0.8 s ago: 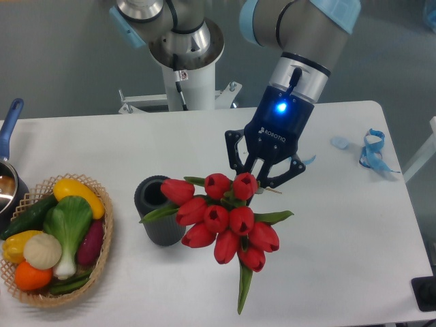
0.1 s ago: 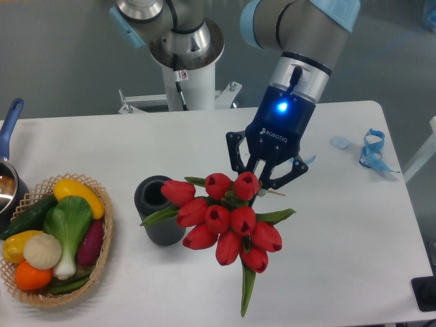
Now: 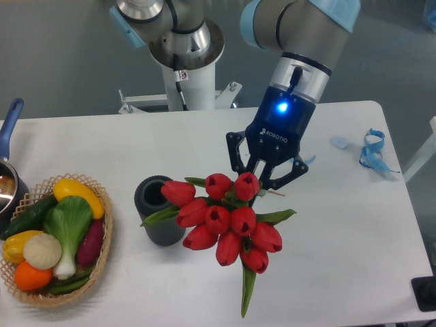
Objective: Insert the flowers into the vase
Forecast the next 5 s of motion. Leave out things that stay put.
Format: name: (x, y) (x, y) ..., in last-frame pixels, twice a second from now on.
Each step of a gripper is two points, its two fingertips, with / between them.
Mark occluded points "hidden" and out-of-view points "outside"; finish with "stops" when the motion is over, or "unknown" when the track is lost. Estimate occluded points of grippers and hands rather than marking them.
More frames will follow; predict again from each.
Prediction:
red tulip bouquet: (228, 217) (222, 219) (158, 202) (137, 166) (127, 157) (126, 171) (127, 181) (127, 183) (134, 187) (142, 192) (144, 192)
gripper: (249, 207)/(241, 203) (245, 206)/(237, 202) (192, 203)/(185, 198) (152, 184)/(147, 178) (141, 170)/(136, 163) (139, 179)/(134, 173) (144, 193)/(140, 187) (145, 194)/(141, 188) (146, 197)/(141, 190) (162, 206)/(141, 178) (176, 201)/(150, 169)

